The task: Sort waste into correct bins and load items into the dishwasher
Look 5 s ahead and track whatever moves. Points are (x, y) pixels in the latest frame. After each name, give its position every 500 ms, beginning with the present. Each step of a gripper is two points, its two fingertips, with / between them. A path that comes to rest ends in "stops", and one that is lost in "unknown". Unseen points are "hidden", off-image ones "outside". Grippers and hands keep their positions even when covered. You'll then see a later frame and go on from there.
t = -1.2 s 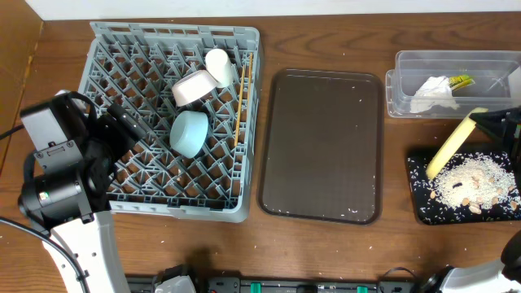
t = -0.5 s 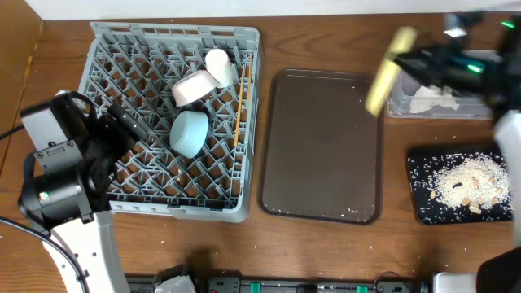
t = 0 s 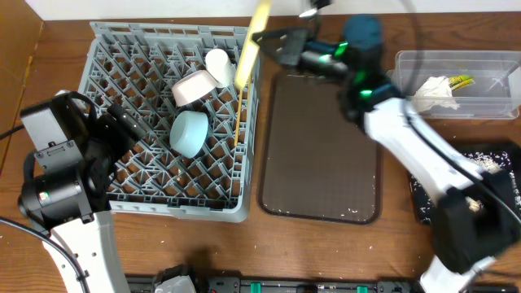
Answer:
yellow plate: (252, 43) (236, 80) (233, 83) stops
right gripper: (252, 37)/(257, 40) (238, 68)/(232, 61) (281, 83)/(268, 57) (360, 138)/(361, 104) (401, 205)/(401, 167) (395, 204)/(407, 173) (381, 173)/(422, 155) (396, 170)/(442, 159) (412, 167)/(463, 164) (418, 166)/(471, 166) (418, 166)/(471, 166)

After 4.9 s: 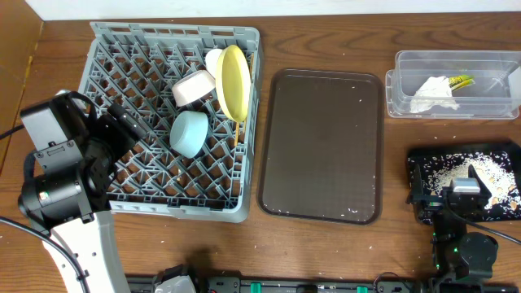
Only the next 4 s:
left gripper: (114, 110)/(142, 136) (116, 112)/(143, 138) (142, 140)/(171, 162) (160, 167)/(196, 170) (157, 168)/(198, 165) stops

